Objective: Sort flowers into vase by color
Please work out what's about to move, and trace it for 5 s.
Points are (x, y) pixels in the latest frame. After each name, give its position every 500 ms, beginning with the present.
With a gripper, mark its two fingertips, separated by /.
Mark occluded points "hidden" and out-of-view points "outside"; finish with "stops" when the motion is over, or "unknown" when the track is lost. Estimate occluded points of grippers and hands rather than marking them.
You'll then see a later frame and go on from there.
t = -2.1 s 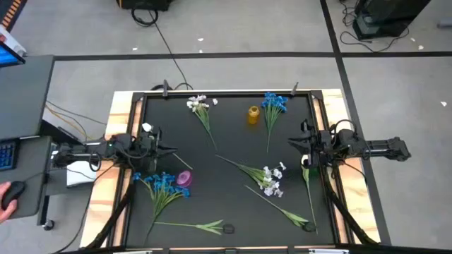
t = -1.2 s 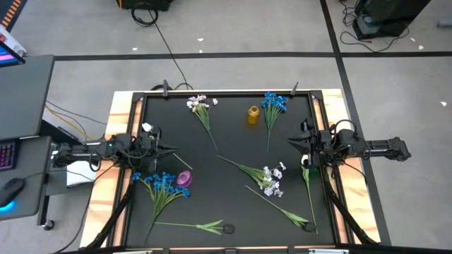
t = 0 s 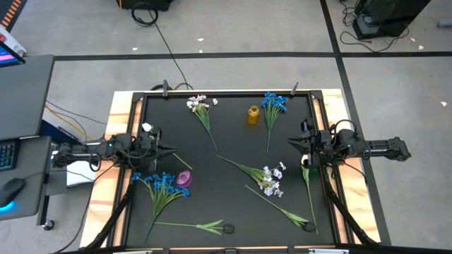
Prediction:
right gripper: (287, 138)/(287, 142) (288, 138)/(288, 141) (288, 138)/(288, 141) (289, 137)/(289, 140) (288, 128)/(288, 132) (285, 118)/(284, 121) (275, 121)/(274, 125) (270, 119)/(268, 130) (269, 119)/(268, 130) (270, 121)/(269, 128) (270, 123)/(270, 127)

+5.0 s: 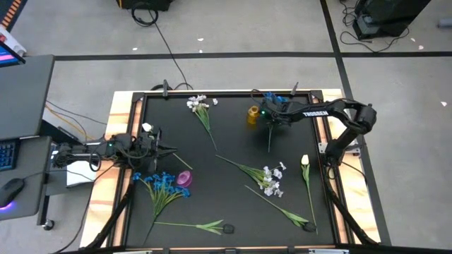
compact blue flower bunch: (273, 115) (277, 119) (280, 123) (268, 125) (254, 125) (239, 126) (228, 136) (221, 142) stops
left gripper: (178, 148)/(178, 150) (178, 148)/(178, 150) (178, 148)/(178, 150) (178, 148)/(178, 150) (178, 148)/(178, 150) (178, 148)/(178, 150) (178, 148)/(178, 150) (178, 148)/(178, 150) (177, 147)/(177, 149) (171, 147)/(171, 149) (191, 148)/(191, 150)
right gripper: (270, 123)/(270, 127) (278, 125)/(277, 128) (281, 129)/(280, 132) (270, 132)/(269, 136) (255, 136)/(254, 139) (240, 139)/(240, 143) (226, 148)/(226, 151) (217, 154)/(218, 157) stops

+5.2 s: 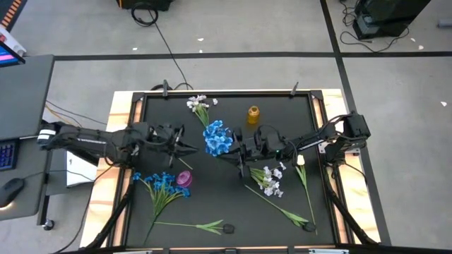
compact blue flower bunch: (218, 144) (214, 146) (214, 146) (213, 145) (212, 145) (211, 144) (202, 144) (182, 148) (170, 153) stops
left gripper: (198, 148)/(198, 151) (206, 149)/(205, 153) (216, 147)/(212, 161) (218, 148)/(215, 159) (216, 150)/(215, 157) (215, 150)/(214, 155) (206, 151)/(205, 154) (185, 154)/(184, 157) (171, 158)/(171, 161) stops

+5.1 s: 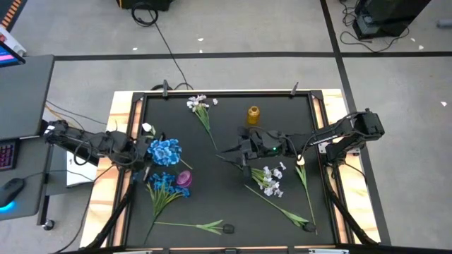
compact blue flower bunch: (167, 155) (167, 156) (168, 157) (168, 157) (168, 157) (176, 150) (186, 151) (192, 151) stops
left gripper: (169, 159)/(169, 162) (171, 161)/(171, 164) (173, 162)/(172, 165) (173, 163)/(172, 166) (174, 163)/(172, 167) (178, 160)/(173, 172) (171, 162)/(165, 176) (166, 170)/(156, 182) (167, 184)/(155, 194) (168, 197)/(155, 205) (165, 201)/(156, 207)

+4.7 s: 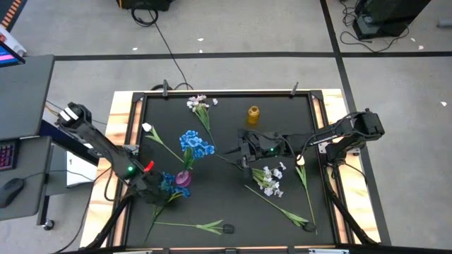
wide blue flower bunch: (161, 197) (160, 197) (161, 198) (164, 197) (170, 192) (173, 184) (171, 177) (166, 165) (163, 159) stops
left gripper: (168, 200)/(155, 207) (163, 202)/(156, 206) (162, 203)/(158, 205) (164, 202)/(161, 205) (167, 199)/(165, 202) (169, 192)/(166, 195) (170, 183)/(168, 186) (165, 173)/(163, 175) (162, 169)/(161, 172) stops

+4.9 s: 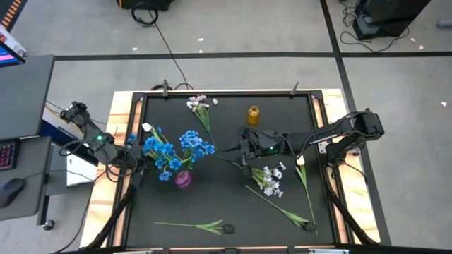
wide blue flower bunch: (162, 157) (168, 161) (173, 165) (176, 164) (184, 158) stops
left gripper: (162, 167)/(160, 170) (168, 169)/(166, 172) (173, 170)/(171, 174) (176, 168)/(172, 175) (177, 165)/(170, 180) (172, 167)/(164, 181) (167, 169)/(159, 182) (164, 166)/(157, 179) (163, 159)/(157, 174) (167, 147)/(164, 163) (167, 134)/(167, 150)

